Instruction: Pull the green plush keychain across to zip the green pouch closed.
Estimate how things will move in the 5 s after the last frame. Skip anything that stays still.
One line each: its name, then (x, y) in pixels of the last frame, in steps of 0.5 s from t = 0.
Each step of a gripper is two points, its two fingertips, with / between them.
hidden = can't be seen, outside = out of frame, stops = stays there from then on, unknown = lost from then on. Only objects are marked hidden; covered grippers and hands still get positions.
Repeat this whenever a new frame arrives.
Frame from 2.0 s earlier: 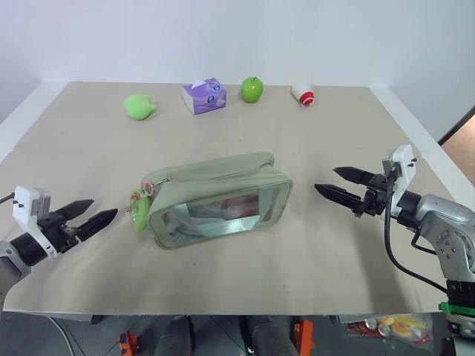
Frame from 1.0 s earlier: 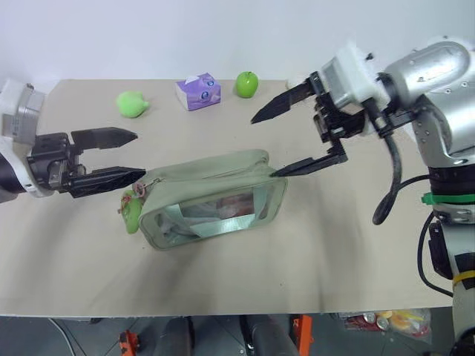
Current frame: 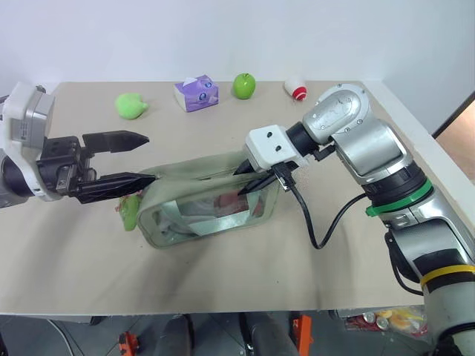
green pouch with clear window: (209, 199) (227, 184) (251, 165) (236, 184) (245, 185) (245, 185) (245, 185) (244, 182) stops
green plush keychain: (131, 211) (152, 183) (177, 147) (168, 159) (173, 159) (173, 159) (173, 159) (173, 159) (173, 159) (172, 157) (172, 149)
left gripper: (149, 140)/(157, 177) (152, 143)/(159, 178) (155, 147)/(163, 179) (156, 148)/(163, 179) (153, 147)/(161, 177) (133, 153)/(143, 174) (129, 157)/(141, 174) (130, 162)/(145, 175) (149, 157)/(166, 168) (164, 160)/(177, 168) (175, 152)/(179, 156)
right gripper: (233, 174)/(237, 194) (257, 161)/(253, 175) (281, 142)/(273, 157) (265, 171)/(258, 185) (270, 157)/(274, 185) (318, 164)/(319, 189) (312, 172)/(311, 195) (307, 182)/(303, 189) (306, 185)/(300, 189) stops

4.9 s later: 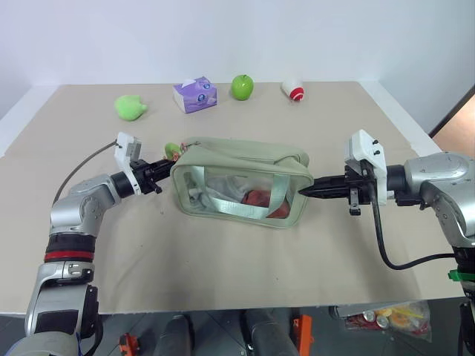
green pouch with clear window: (241, 182) (240, 182) (238, 182) (238, 182) (235, 182) (232, 182) (231, 182) (230, 182) (232, 184) stops
green plush keychain: (173, 154) (170, 133) (228, 116) (253, 136) (245, 144) (237, 151) (236, 151) (235, 151) (235, 153) stops
left gripper: (175, 159)/(180, 162) (174, 128)/(176, 132) (232, 106)/(232, 115) (270, 116)/(262, 128) (220, 96)/(222, 125) (164, 77)/(174, 119) (166, 123)/(175, 156) (166, 163)/(180, 188) (175, 174)/(180, 178) stops
right gripper: (303, 187)/(298, 191) (301, 186)/(296, 191) (301, 185)/(295, 189) (300, 186)/(295, 191) (297, 185)/(292, 189) (294, 185)/(289, 189) (293, 185)/(287, 189) (292, 185)/(286, 189) (292, 186)/(286, 191) (309, 125)/(304, 154) (278, 127)/(274, 163)

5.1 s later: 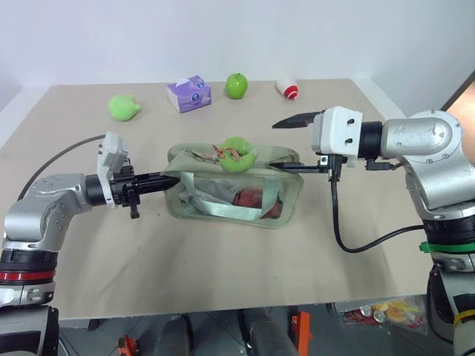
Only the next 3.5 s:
green plush keychain: (237, 154) (236, 156) (229, 151) (283, 126) (348, 154) (313, 196) (302, 204) (292, 213)
left gripper: (177, 176)/(181, 179) (177, 176)/(181, 179) (177, 176)/(180, 179) (177, 176)/(182, 179) (178, 176)/(183, 179) (178, 177)/(183, 181) (174, 174)/(182, 183) (168, 169)/(181, 184)
right gripper: (272, 127)/(268, 165) (244, 129)/(249, 171) (237, 149)/(238, 158) (297, 118)/(297, 127) (364, 151)/(364, 156) (315, 197)/(315, 202) (313, 197)/(314, 215) (313, 197)/(314, 229)

